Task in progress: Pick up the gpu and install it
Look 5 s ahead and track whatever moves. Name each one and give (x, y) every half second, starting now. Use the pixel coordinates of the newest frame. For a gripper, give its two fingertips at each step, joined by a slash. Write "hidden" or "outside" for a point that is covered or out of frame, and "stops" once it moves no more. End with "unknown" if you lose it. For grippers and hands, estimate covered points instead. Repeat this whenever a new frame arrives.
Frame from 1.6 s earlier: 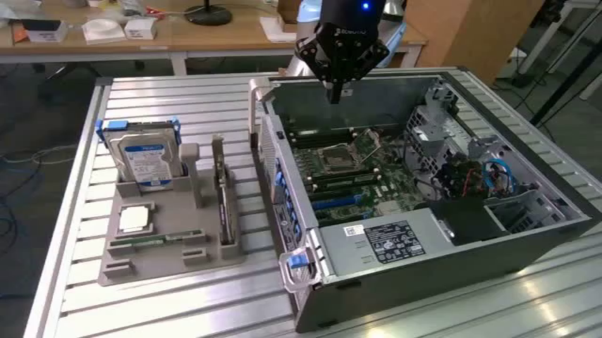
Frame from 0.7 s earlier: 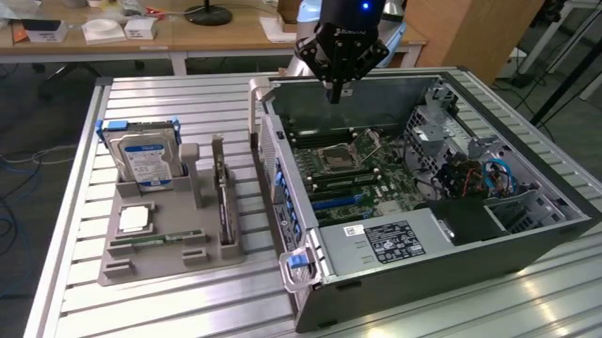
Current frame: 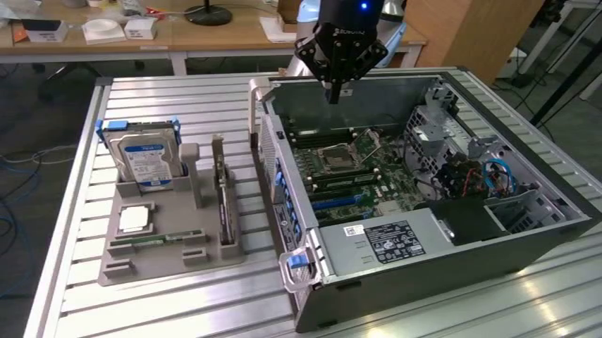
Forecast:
gripper: (330, 101)/(330, 101) (329, 101)/(329, 101) (328, 101)/(328, 101) (327, 102)/(326, 102) (324, 102)/(324, 102) (322, 102)/(322, 102) (320, 102)/(320, 102) (318, 103)/(317, 103) (315, 103)/(315, 103) stops

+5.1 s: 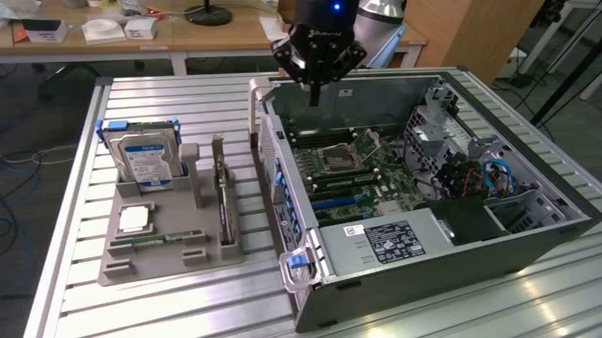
gripper: (311, 104)/(310, 104) (309, 104)/(308, 104) (307, 104)/(306, 104) (305, 104)/(305, 104) (303, 104)/(303, 104) (301, 105)/(301, 105) (299, 105)/(299, 105) (297, 105)/(297, 105) (295, 105)/(295, 105) stops

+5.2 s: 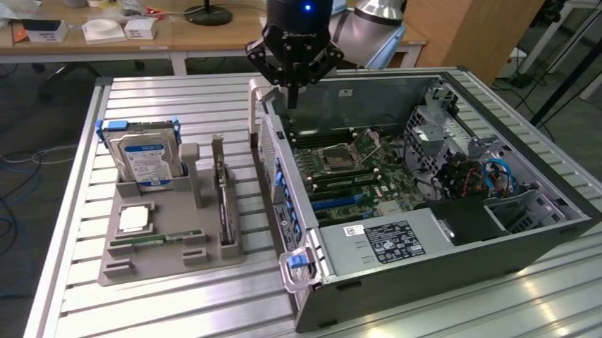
gripper: (290, 106)/(289, 106) (287, 106)/(287, 106) (285, 107)/(285, 107) (283, 107)/(283, 107) (281, 107)/(281, 107) (279, 107)/(278, 107) (277, 108)/(276, 108) (274, 108)/(274, 108) (271, 108)/(271, 108) (268, 109)/(268, 109) (265, 109)/(265, 109)

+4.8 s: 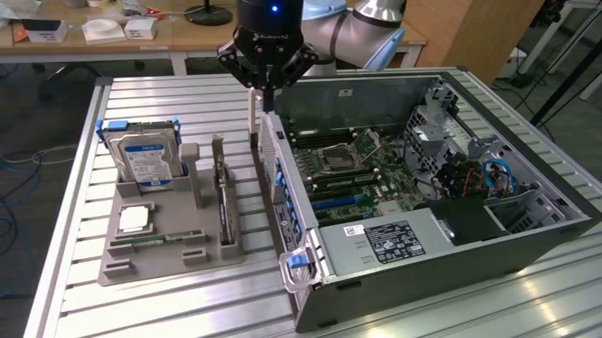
gripper: (266, 109)/(266, 109) (264, 109)/(263, 109) (261, 110)/(261, 110) (259, 110)/(258, 110) (256, 110)/(256, 110) (252, 111)/(252, 111) (249, 111)/(249, 111) (247, 112)/(246, 112) (244, 112)/(243, 112) (241, 112)/(240, 112) (237, 113)/(237, 113)

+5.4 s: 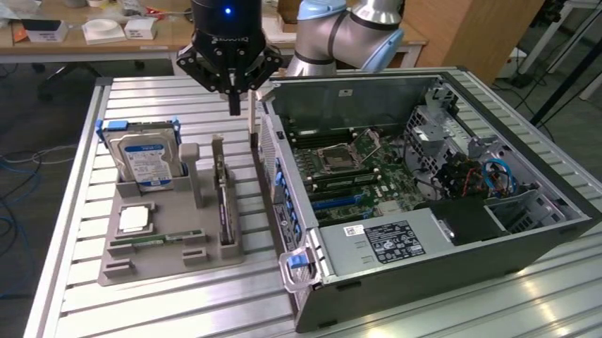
gripper: (235, 113)/(234, 113) (232, 114)/(231, 114) (229, 114)/(229, 114) (227, 114)/(227, 114) (227, 114)/(226, 114) (225, 114)/(225, 115) (224, 115)/(223, 115) (222, 115)/(222, 115) stops

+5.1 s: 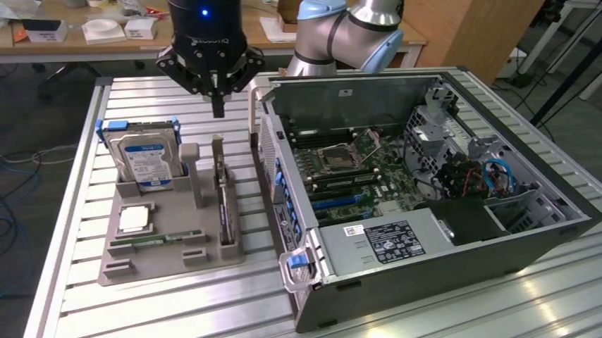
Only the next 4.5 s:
gripper: (219, 116)/(218, 116) (218, 116)/(217, 116) (214, 116)/(214, 116) (210, 116)/(210, 117) (206, 117)/(205, 117) (206, 117)/(205, 117) (206, 117)/(205, 117) (206, 117)/(205, 117) (213, 117)/(198, 117) (217, 116)/(194, 117)

